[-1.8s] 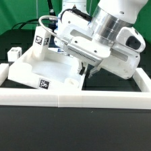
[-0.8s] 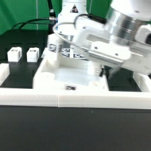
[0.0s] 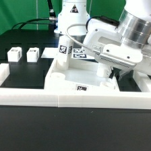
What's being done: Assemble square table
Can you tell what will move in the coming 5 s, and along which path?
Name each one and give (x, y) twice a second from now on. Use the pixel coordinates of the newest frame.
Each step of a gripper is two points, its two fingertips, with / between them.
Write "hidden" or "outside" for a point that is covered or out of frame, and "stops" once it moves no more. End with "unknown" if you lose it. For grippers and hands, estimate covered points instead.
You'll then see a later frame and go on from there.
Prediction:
white square tabletop: (82, 77) (89, 78) (97, 78) (105, 76) (104, 77) (103, 80) stops
white table leg: (65, 52) (69, 54) (75, 54) (83, 49) (82, 52) (81, 58) stops
white table leg: (106, 59) (111, 60) (117, 59) (124, 56) (124, 57) (122, 60) stops
gripper: (114, 79)/(112, 78) (114, 79)/(112, 78) (129, 78)/(127, 78) (136, 75)/(133, 75) (133, 75)/(129, 74) (135, 76)/(112, 67) (135, 76)/(112, 66) (118, 42)/(92, 28) (60, 43)/(41, 25) (51, 45)/(40, 26) (35, 41)/(36, 24)

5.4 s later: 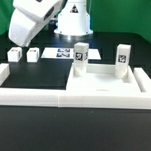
gripper: (27, 43)/(40, 29) (25, 41)/(43, 32) (16, 43)/(39, 41) (18, 43)/(41, 42) (21, 49)/(43, 48) (21, 51)/(43, 50) (26, 51)/(46, 50) (26, 52)/(46, 50) (24, 50)/(44, 48) (25, 55)/(44, 53) (29, 54)/(40, 53)

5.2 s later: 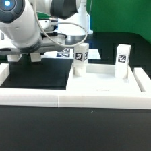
white table leg: (36, 55) (37, 52) (39, 40) (43, 25) (51, 21) (69, 14) (86, 6) (113, 21) (133, 40) (135, 51) (134, 58)
gripper: (31, 54)/(39, 53) (31, 54)/(39, 53) (31, 36)/(41, 35) (34, 25)/(44, 24) (54, 3)/(67, 3) outside (91, 3)/(105, 2) (117, 18)/(131, 17) (123, 31)/(136, 30) (126, 43)/(139, 44) (127, 53)/(140, 53)

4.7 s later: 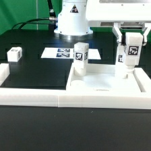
white table leg: (133, 52) (134, 62) (133, 68) (132, 72) (131, 72) stops
gripper: (125, 44)/(139, 44) (128, 54)/(141, 54) (125, 58)/(138, 59) (124, 64)/(138, 65) (119, 65)/(143, 66) (116, 65)/(145, 66) (112, 57)/(142, 58) (111, 60)/(142, 60) (113, 65)/(144, 66) (118, 65)/(138, 66) (122, 64)/(135, 67)

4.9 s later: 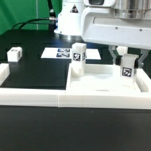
white square tabletop: (102, 80) (110, 81) stops
white table leg: (79, 59) (84, 59) stops
white table leg: (120, 60) (126, 61) stops
white table leg: (129, 72) (138, 73) (139, 74) stops
gripper: (121, 64)/(135, 67) (129, 64)/(138, 68) (131, 63)/(135, 68) (130, 61)/outside (124, 63)/outside (126, 65)/outside (133, 65)/(148, 67) (132, 64)/(143, 68) (134, 64)/(137, 67) (130, 61)/(141, 68) (123, 61)/(149, 67)

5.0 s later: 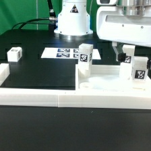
gripper: (123, 61)/(149, 67) (123, 63)/outside (127, 64)/(149, 65) (131, 64)/(145, 66) (135, 63)/(141, 67) (136, 63)/(139, 68) (128, 65)/(148, 71) (122, 66)/(150, 70) (125, 73)/outside (125, 72)/outside (131, 70)/outside

